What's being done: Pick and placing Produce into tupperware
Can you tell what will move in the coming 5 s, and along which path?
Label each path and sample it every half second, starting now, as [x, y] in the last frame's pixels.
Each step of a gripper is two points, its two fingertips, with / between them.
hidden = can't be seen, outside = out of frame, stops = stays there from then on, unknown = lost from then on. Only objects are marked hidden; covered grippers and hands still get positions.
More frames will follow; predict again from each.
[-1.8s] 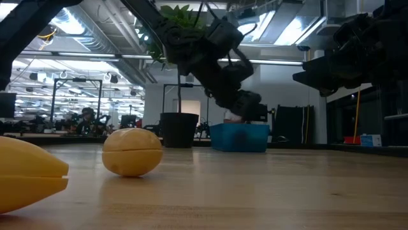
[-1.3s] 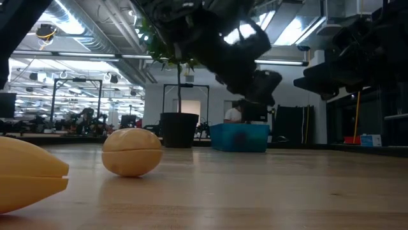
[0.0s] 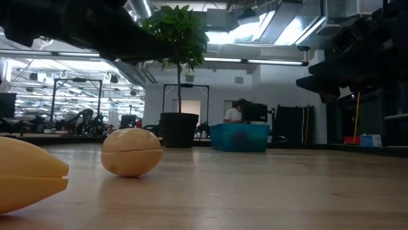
tan toy potato: [132, 153] [132, 153] [132, 153] [132, 153] [132, 153] [132, 153] [132, 153] [136, 153] [141, 153] [138, 153] [134, 153]
robot's left gripper: [174, 54]/[173, 53] [171, 67]/[164, 64] [164, 74]/[153, 68] [161, 84]/[147, 83] [142, 73]/[114, 67] [142, 94]/[104, 92] [139, 125]/[92, 128] [152, 131]/[106, 136] [151, 161]/[98, 170] [152, 158]/[96, 165] [155, 156]/[99, 162]

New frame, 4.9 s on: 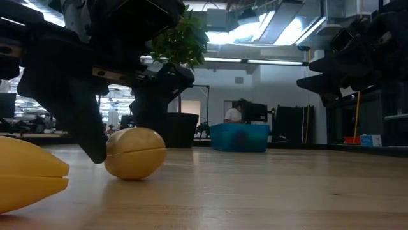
tan toy potato: [135, 153] [134, 154] [138, 151] [153, 148] [183, 104] [201, 80] [215, 63] [220, 55] [219, 54] [215, 57] [212, 56]
robot's left gripper: [155, 156]/[99, 162] [151, 169]/[94, 176] [146, 170]/[106, 175] [153, 166]/[121, 171] [180, 138]/[160, 139] [217, 76]/[208, 71] [228, 73]/[224, 67] [227, 71]/[222, 59] [226, 68]/[220, 56] [223, 74]/[215, 62] [220, 72]/[212, 58]
robot's right gripper: [308, 69]/[296, 84] [308, 69]/[296, 84] [308, 70]/[296, 85] [308, 70]/[296, 85] [308, 71]/[296, 86] [312, 57]/[296, 71] [305, 36]/[288, 44] [281, 44]/[266, 47] [249, 62]/[234, 60] [238, 52]/[225, 49] [242, 42]/[224, 37]

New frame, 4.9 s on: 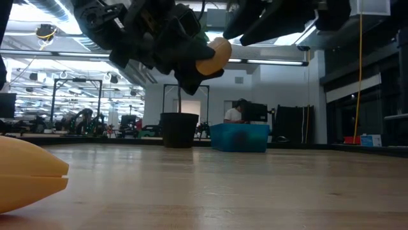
tan toy potato: [212, 56] [211, 54] [209, 50] [208, 44] [207, 40] [206, 38] [205, 36] [207, 32] [212, 31] [219, 48] [226, 65]
robot's left gripper: [220, 73]/[212, 58] [218, 72]/[209, 56] [217, 66]/[207, 50] [216, 62]/[205, 46] [218, 58]/[206, 41] [219, 56]/[207, 39] [220, 56]/[206, 38] [218, 56]/[201, 35] [223, 78]/[207, 53] [216, 79]/[195, 53] [198, 77]/[180, 58]
robot's right gripper: [244, 44]/[226, 40] [235, 50]/[217, 43] [222, 57]/[206, 48] [219, 55]/[203, 47] [217, 47]/[200, 40] [214, 44]/[200, 38] [213, 43]/[200, 38] [212, 40]/[201, 37] [220, 35]/[209, 34] [230, 57]/[223, 56] [233, 71]/[230, 71]

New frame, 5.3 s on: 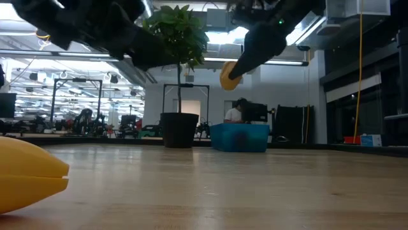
tan toy potato: [231, 75] [237, 82] [245, 83] [256, 65] [249, 83] [237, 104] [230, 115] [229, 119] [226, 119] hidden hidden
robot's left gripper: [175, 61]/[159, 45] [169, 63]/[155, 49] [169, 65]/[156, 52] [171, 65]/[161, 53] [171, 67]/[163, 56] [172, 83]/[165, 75] [175, 84]/[170, 79] stops
robot's right gripper: [231, 78]/[230, 78] [228, 80]/[229, 81] [244, 87]/[246, 88] [255, 65]/[256, 68] [247, 87]/[250, 89] [234, 103]/[236, 103] [227, 113]/[228, 113] [230, 119]/[231, 118] [225, 119]/[226, 118] [225, 125]/[226, 124] [223, 123]/[225, 121]

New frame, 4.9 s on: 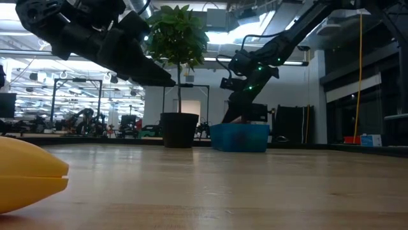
robot's left gripper: [175, 85]/[169, 79] [175, 83]/[170, 77] [174, 74]/[168, 65] [149, 59]/[130, 43] [143, 61]/[119, 37] [114, 35]/outside [99, 36]/outside [57, 38]/outside outside [28, 119]/outside [4, 166]/outside
robot's right gripper: [222, 124]/[224, 122] [230, 107]/[233, 108] [248, 77]/[246, 84] [264, 49]/[254, 61] [263, 55]/[254, 69] [264, 52]/[254, 69] [269, 45]/[256, 65] [276, 35]/[261, 60] [279, 32]/[263, 58] [286, 25]/[267, 54] [289, 22]/[268, 52]

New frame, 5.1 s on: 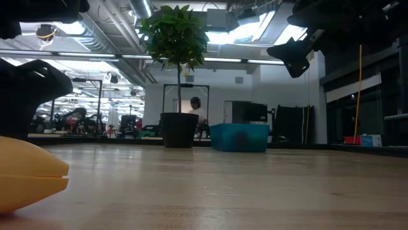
yellow toy banana: [20, 174] [23, 173] [26, 172] [49, 126] [77, 69] [111, 15] [131, 6] [160, 24] [186, 33] [210, 38] [214, 36]
robot's left gripper: outside [20, 211]/outside outside outside [17, 197]/outside [123, 37]/[108, 24] [151, 11]/outside [170, 30]/[166, 19] [197, 41]/[194, 32] [220, 39]/[217, 32] [226, 36]/[223, 30]
robot's right gripper: [289, 23]/[268, 52] [289, 24]/[269, 53] [291, 31]/[271, 59] [291, 30]/[271, 60] [293, 35]/[273, 64] [295, 43]/[275, 70] [294, 39]/[272, 64] [290, 23]/[266, 48] [260, 43]/[247, 58] [246, 26]/[236, 41] [215, 20]/[209, 32]

